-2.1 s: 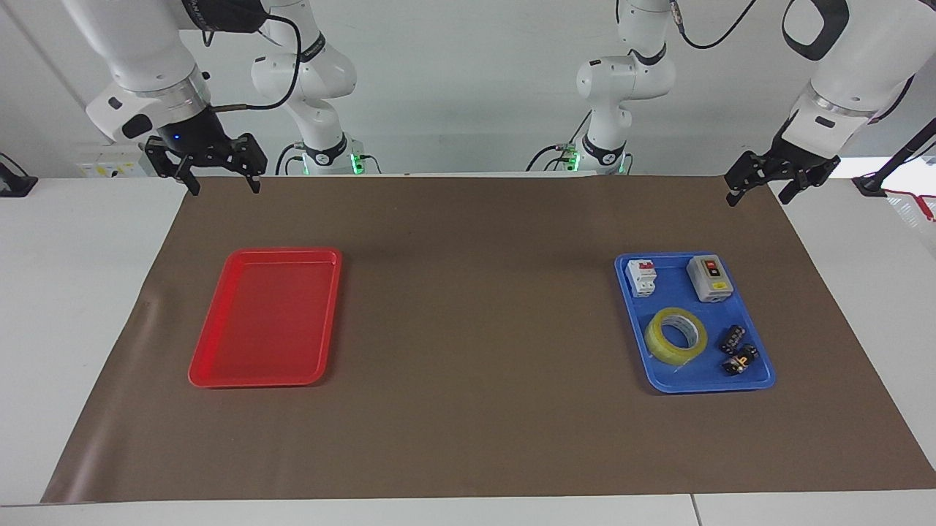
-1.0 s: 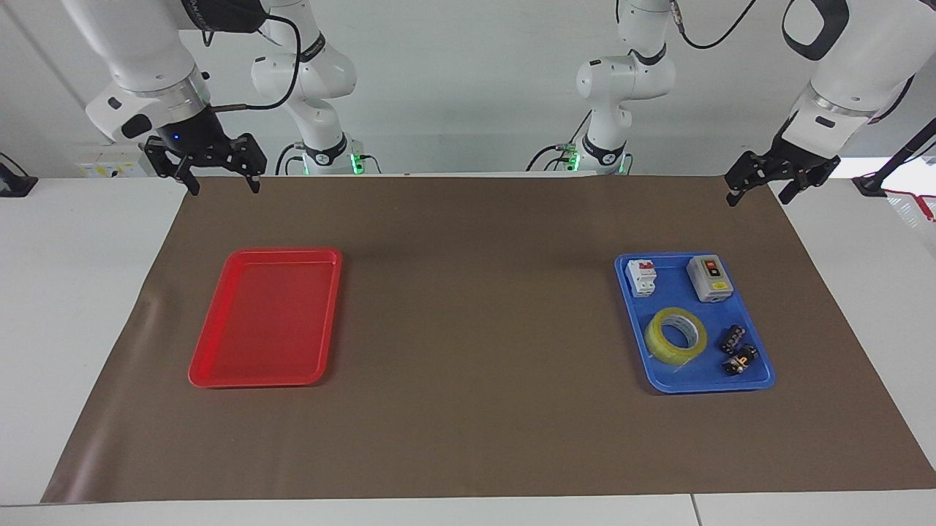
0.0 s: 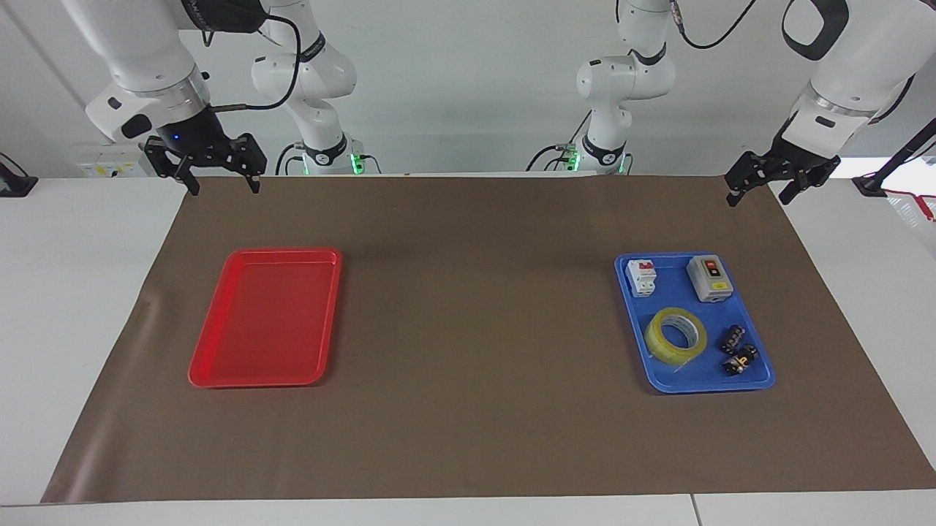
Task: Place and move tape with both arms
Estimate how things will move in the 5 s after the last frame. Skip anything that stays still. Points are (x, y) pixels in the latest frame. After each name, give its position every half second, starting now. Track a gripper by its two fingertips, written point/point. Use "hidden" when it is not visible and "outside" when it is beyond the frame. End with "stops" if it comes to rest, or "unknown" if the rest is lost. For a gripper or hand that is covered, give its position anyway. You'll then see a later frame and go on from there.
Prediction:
yellow tape roll: (676, 336) (676, 336) (676, 336) (676, 336) (676, 336) (678, 334) (678, 319) (630, 306) (543, 301) (483, 304) (475, 305)
robot's left gripper: (736, 202)/(786, 200) (734, 231)/(784, 229) (711, 298)/(757, 296) (688, 329)/(730, 325) (679, 329)/(717, 326) (684, 332)/(703, 330) (709, 320)/(718, 318) (661, 305)/(670, 303) (556, 298)/(565, 295) (495, 302)/(503, 298) (488, 304)/(499, 299)

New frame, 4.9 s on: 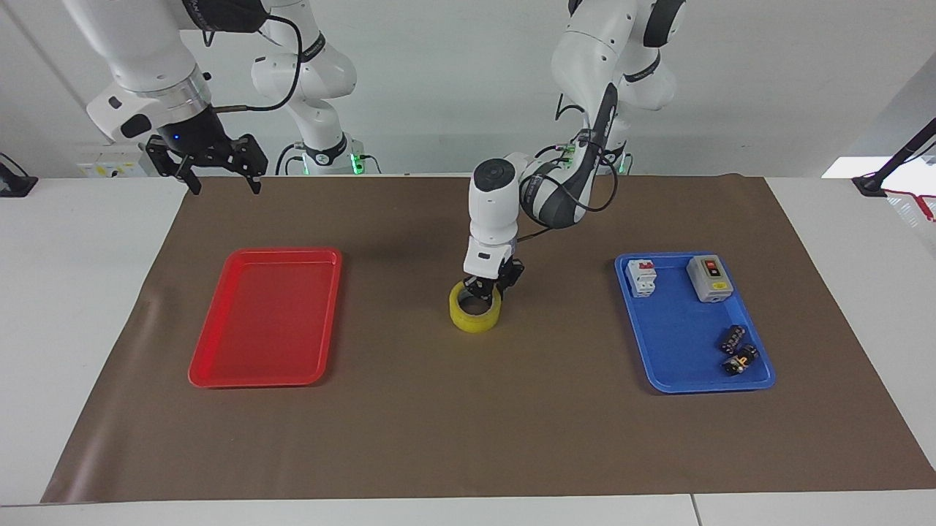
yellow tape roll: (475, 305) (475, 305) (475, 305) (475, 305) (475, 305) (475, 305) (475, 305) (468, 299) (418, 293) (318, 286) (280, 301)
robot's left gripper: (489, 303)/(499, 299) (497, 304)/(532, 291) (578, 295)/(619, 284) (657, 253)/(702, 247) (709, 224)/(755, 220) (715, 218)/(761, 214) (714, 216)/(761, 212) stops
robot's right gripper: (199, 190)/(255, 189) (201, 191)/(257, 190) (254, 209)/(308, 200) (380, 271)/(426, 260) (427, 302)/(468, 294) (435, 314)/(473, 305) (441, 314)/(467, 308) (449, 312)/(458, 310) (397, 300)/(407, 299) (289, 299)/(300, 296) (254, 318)/(264, 314)

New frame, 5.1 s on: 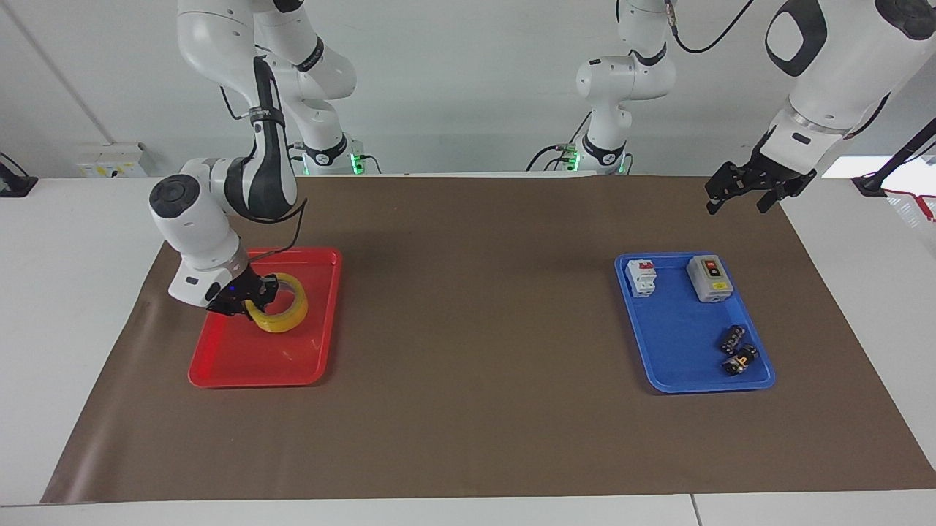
robot's right gripper: (252, 318)/(262, 314) (251, 321)/(261, 318) (249, 321)/(259, 318) (241, 325)/(265, 318) (241, 303)/(289, 298) (225, 242)/(277, 244) (197, 191)/(248, 200) (205, 194)/(257, 202) (210, 191)/(263, 197) stops

